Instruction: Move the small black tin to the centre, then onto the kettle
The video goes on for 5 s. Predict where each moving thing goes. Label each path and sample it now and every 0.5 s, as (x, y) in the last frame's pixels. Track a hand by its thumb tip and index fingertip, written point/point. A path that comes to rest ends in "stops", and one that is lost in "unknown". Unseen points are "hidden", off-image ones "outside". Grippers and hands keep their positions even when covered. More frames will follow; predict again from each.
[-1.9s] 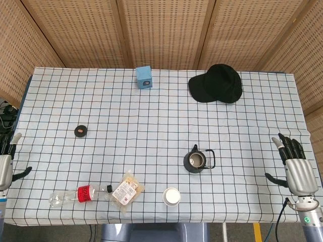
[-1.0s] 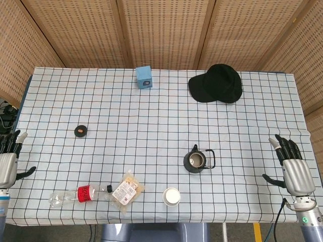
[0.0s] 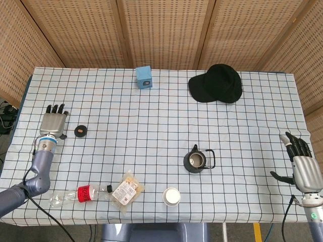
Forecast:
small round black tin lid: (81, 131) (81, 131) (81, 131) (79, 131) (105, 129) (136, 131) (149, 134) stops
left robot hand: (66, 137)/(69, 113) (75, 139)/(78, 117) (79, 140)/(83, 119) (77, 139)/(82, 118) (103, 137)/(110, 116) (133, 139)/(142, 120) (143, 142)/(154, 117) (116, 142)/(125, 111) (64, 155)/(63, 122) (33, 169)/(26, 134) (29, 172)/(19, 136)
right robot hand: (271, 172)/(281, 136) (273, 171)/(284, 135) (274, 170)/(285, 134) (273, 170)/(285, 134) (275, 170)/(288, 133) (277, 170)/(291, 133) (277, 171)/(289, 135) (275, 172)/(287, 135) (272, 172)/(281, 136) (259, 169)/(266, 133) (221, 159)/(219, 127)

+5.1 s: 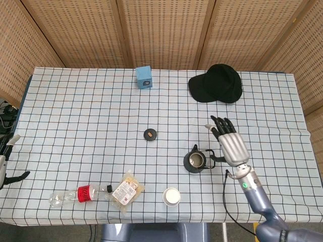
small round black tin lid: (150, 135) (150, 135) (150, 135) (150, 135) (150, 135) (150, 135) (150, 134) (163, 132) (192, 140) (196, 150) (193, 156)
left robot hand: (29, 172)/(19, 136) (29, 171)/(20, 136) (31, 172)/(23, 137) (31, 173)/(24, 138) (32, 174)/(26, 139) (34, 175)/(28, 140) (33, 175)/(27, 140) (32, 175)/(27, 139) (31, 174)/(25, 137) stops
right robot hand: (210, 156)/(205, 126) (174, 145)/(168, 120) (162, 143)/(157, 121) (155, 144)/(150, 123) (151, 144)/(146, 124) (152, 143)/(147, 125) (152, 142)/(148, 124) (165, 141)/(161, 122) (194, 148)/(190, 129) (199, 159)/(194, 139) (195, 164)/(191, 144)

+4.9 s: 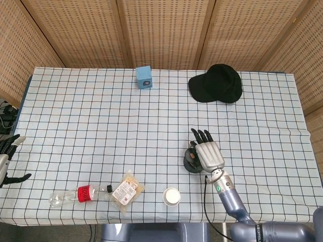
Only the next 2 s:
right robot hand: (195, 163)/(190, 144) (197, 165)/(192, 146) (199, 167)/(194, 148) stops

